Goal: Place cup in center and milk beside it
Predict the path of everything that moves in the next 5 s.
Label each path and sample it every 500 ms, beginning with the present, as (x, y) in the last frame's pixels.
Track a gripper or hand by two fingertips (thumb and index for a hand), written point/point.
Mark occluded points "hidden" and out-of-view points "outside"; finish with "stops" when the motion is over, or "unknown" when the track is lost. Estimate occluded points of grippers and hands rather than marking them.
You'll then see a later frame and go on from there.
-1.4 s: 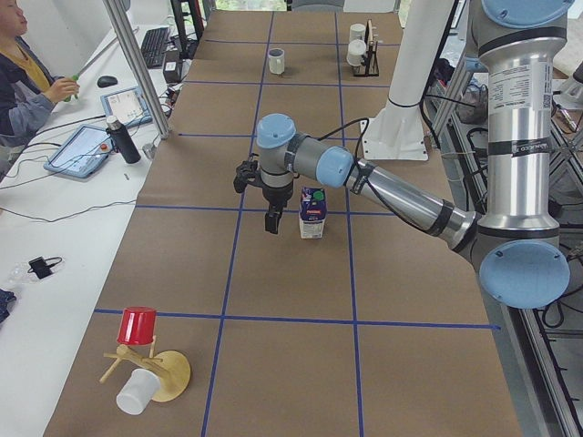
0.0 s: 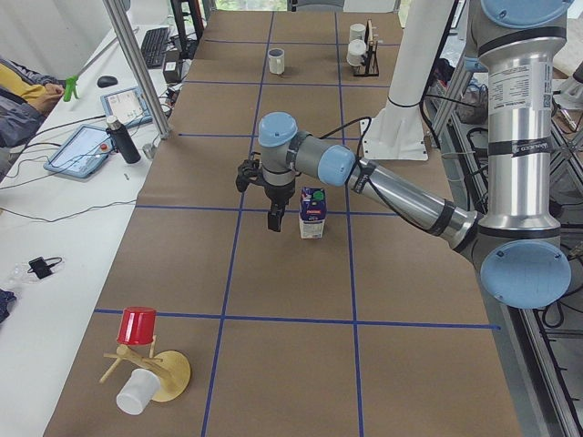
white mug: (276, 61) (276, 61) (276, 61) (276, 61) (275, 61) (272, 62) (270, 62) (260, 85) (250, 110) (251, 117) (253, 123)
person's left hand: (58, 83)/(63, 86) (59, 80)/(65, 81) (60, 76)/(68, 76) (47, 65)/(52, 57) (29, 57)/(38, 55) (33, 60)/(42, 58) (37, 63)/(46, 62) (39, 64)/(48, 63) (41, 65)/(49, 64) (44, 69)/(52, 67) (48, 74)/(55, 71)
person's right hand: (56, 90)/(62, 94) (43, 86)/(51, 86) (30, 82)/(40, 79) (36, 84)/(46, 78) (39, 82)/(50, 79) (42, 85)/(53, 82) (45, 87)/(55, 85) (44, 87)/(54, 85) stops
robot's right gripper: (295, 13)/(293, 4) (294, 24)/(291, 15) (282, 40)/(280, 32) (282, 51)/(280, 43) (282, 56)/(281, 47) (281, 56)/(280, 53) (272, 55)/(272, 55) (266, 76)/(266, 76) (253, 102)/(254, 101) (256, 116)/(256, 115) (257, 122)/(259, 115)

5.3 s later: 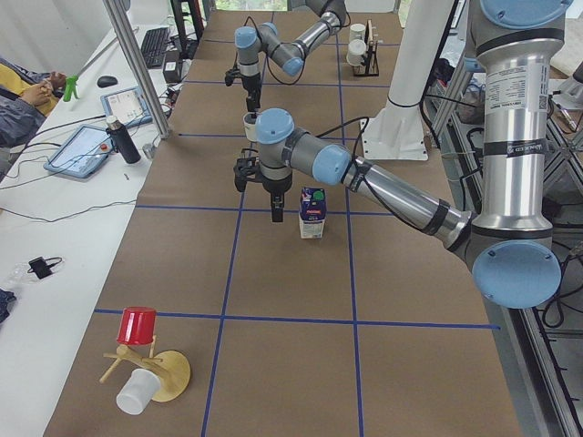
blue and white milk carton: (312, 214) (312, 214) (312, 214) (312, 214) (312, 214) (312, 214) (307, 208) (289, 187) (266, 158) (246, 134) (244, 133)
person's left hand: (49, 76)/(56, 73) (52, 76)/(61, 74) (55, 77)/(65, 75) (53, 77)/(64, 75) (51, 77)/(62, 75) (54, 75)/(66, 73) (48, 72)/(58, 66) (46, 72)/(55, 65) (48, 73)/(58, 67) (50, 75)/(61, 71) (55, 80)/(65, 82)
robot's left gripper: (279, 218)/(279, 192) (297, 208)/(295, 186) (308, 204)/(305, 183) (307, 209)/(305, 188) (307, 214)/(306, 193) (312, 213)/(311, 193) (308, 208)/(307, 196) (286, 184)/(285, 174) (251, 139)/(252, 131) (243, 124)/(244, 117) (243, 124)/(245, 117)
robot's right gripper: (254, 116)/(258, 107) (257, 76)/(262, 69) (265, 66)/(270, 60) (268, 68)/(273, 61) (270, 60)/(275, 53) (273, 54)/(278, 47) (274, 52)/(278, 45) (279, 43)/(283, 35) (284, 37)/(287, 29) stops

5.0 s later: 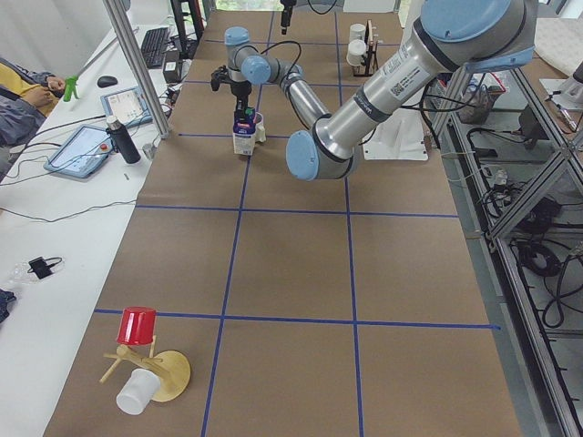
robot's left gripper: (243, 124)/(245, 117) (243, 121)/(246, 107) (253, 132)/(256, 114) (263, 177)/(269, 157) (268, 210)/(275, 187) (268, 215)/(276, 191) (270, 217)/(277, 193) (271, 216)/(278, 193) (271, 208)/(275, 184) (269, 204)/(274, 180) (268, 201)/(273, 177)
robot's right gripper: (286, 36)/(289, 28) (285, 36)/(289, 28) (284, 33)/(287, 25) (285, 24)/(286, 15) (291, 19)/(291, 10) stops

